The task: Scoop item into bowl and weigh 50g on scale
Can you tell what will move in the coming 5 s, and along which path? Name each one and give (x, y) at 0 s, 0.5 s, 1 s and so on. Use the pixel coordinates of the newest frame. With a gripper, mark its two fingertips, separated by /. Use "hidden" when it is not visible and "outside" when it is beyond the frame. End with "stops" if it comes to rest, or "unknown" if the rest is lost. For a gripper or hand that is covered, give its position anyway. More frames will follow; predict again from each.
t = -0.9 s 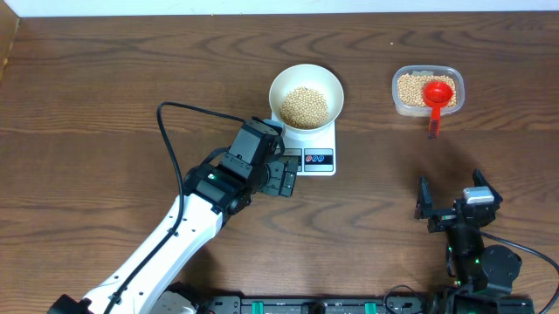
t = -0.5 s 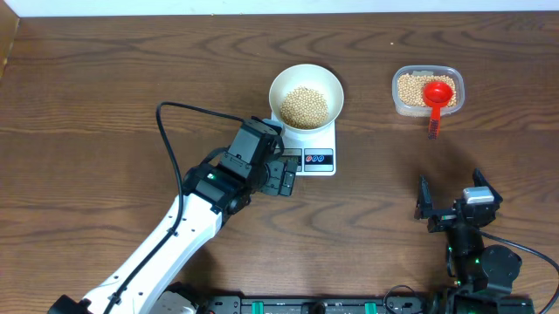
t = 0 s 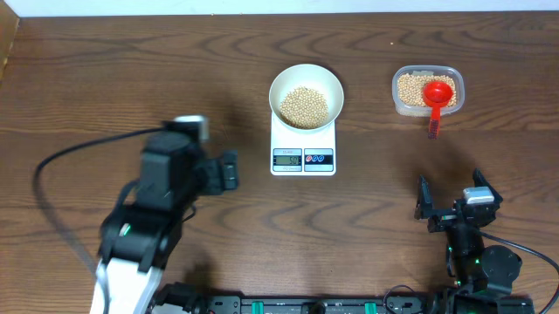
robot's left gripper: (189, 153)/(235, 154) (173, 161)/(222, 168) (181, 172)/(226, 179) (175, 175)/(221, 181) stops

